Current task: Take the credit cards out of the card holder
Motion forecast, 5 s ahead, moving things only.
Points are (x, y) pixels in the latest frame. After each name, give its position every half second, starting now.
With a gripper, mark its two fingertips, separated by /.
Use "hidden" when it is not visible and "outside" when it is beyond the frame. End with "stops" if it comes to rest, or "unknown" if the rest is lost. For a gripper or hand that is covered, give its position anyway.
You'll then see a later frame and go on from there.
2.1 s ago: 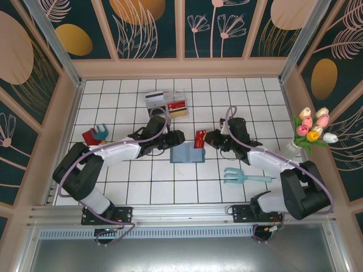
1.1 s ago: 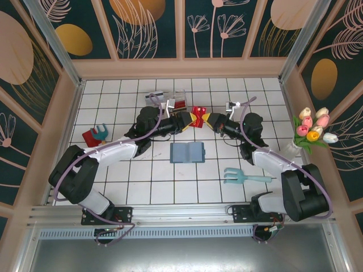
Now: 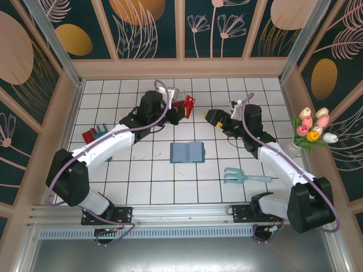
red credit card: (188, 107) (185, 98) (180, 100) (178, 103) stops
robot's left gripper: (185, 109)/(185, 109) (182, 95)/(182, 95) (178, 103)/(179, 103) (173, 107)/(173, 107) (174, 104)/(174, 104) (173, 103)/(173, 104) (173, 104)/(173, 104) (173, 104)/(174, 104) (173, 101)/(174, 102) stops
robot's right gripper: (205, 115)/(216, 122) (206, 114)/(219, 120) (206, 117)/(220, 122) (205, 121)/(218, 127) stops

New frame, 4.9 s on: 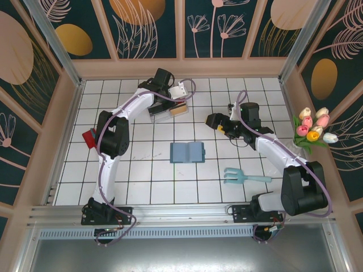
robot's left gripper: (174, 101)/(174, 101) (174, 103)/(174, 104) (174, 108)/(174, 108) (173, 107)/(174, 111) (170, 93)/(174, 99) (140, 89)/(161, 94) (135, 114)/(153, 109) (129, 128)/(147, 121) (131, 136)/(148, 128) (134, 137)/(150, 129) (125, 129)/(143, 121)
robot's right gripper: (206, 121)/(218, 128) (206, 121)/(217, 128) (206, 121)/(217, 128) (205, 121)/(216, 128) (201, 124)/(214, 130) (180, 147)/(197, 147) (173, 151)/(192, 149) (176, 152)/(191, 150) (181, 150)/(190, 151) (180, 151)/(189, 151) (183, 129)/(200, 131)

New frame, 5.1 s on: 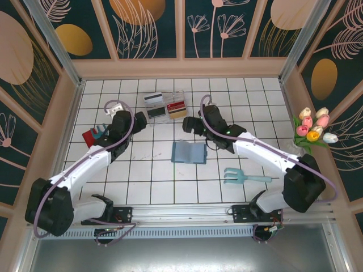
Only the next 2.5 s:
robot's left gripper: (120, 124)/(139, 116) (93, 125)/(113, 115) (87, 134)/(106, 126) (95, 127)/(116, 123) (97, 123)/(118, 121) (97, 124)/(118, 121)
robot's right gripper: (187, 122)/(207, 125) (226, 106)/(247, 111) (245, 120)/(265, 125) (250, 121)/(269, 126) (246, 122)/(266, 125) (246, 121)/(265, 124)

